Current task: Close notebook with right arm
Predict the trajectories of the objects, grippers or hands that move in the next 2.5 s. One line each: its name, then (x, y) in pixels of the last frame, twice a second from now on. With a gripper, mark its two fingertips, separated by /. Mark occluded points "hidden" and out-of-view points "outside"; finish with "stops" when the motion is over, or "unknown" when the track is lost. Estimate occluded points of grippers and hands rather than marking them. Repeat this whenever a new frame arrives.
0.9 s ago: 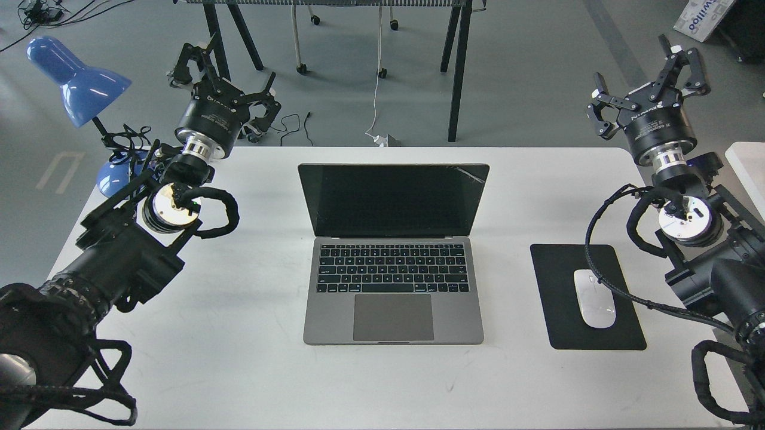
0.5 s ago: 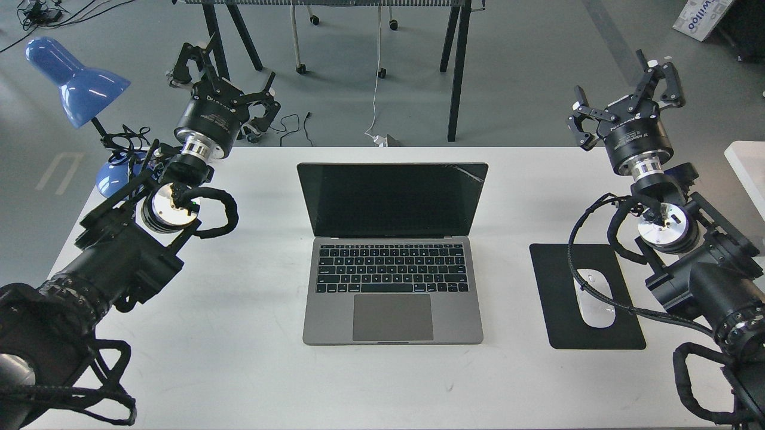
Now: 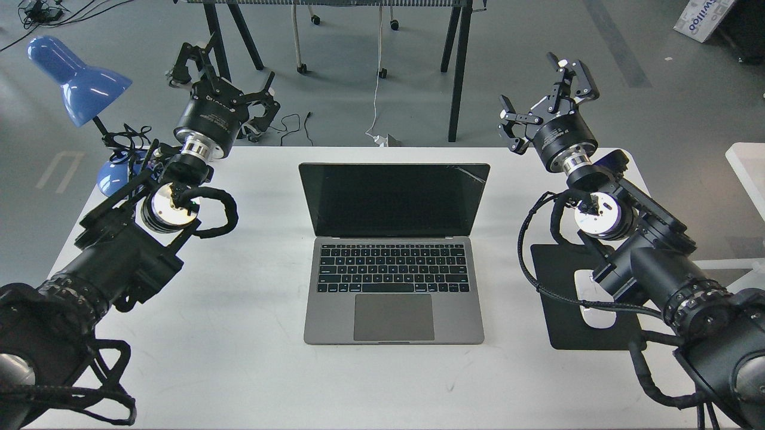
grey laptop: (393, 253) (393, 263) (393, 282) (393, 289) stops
robot's right gripper: (541, 59)/(498, 99) (498, 98)/(464, 141) (481, 149)/(460, 194) (457, 199)/(452, 241) (448, 230)/(454, 269) (455, 217)/(459, 256)

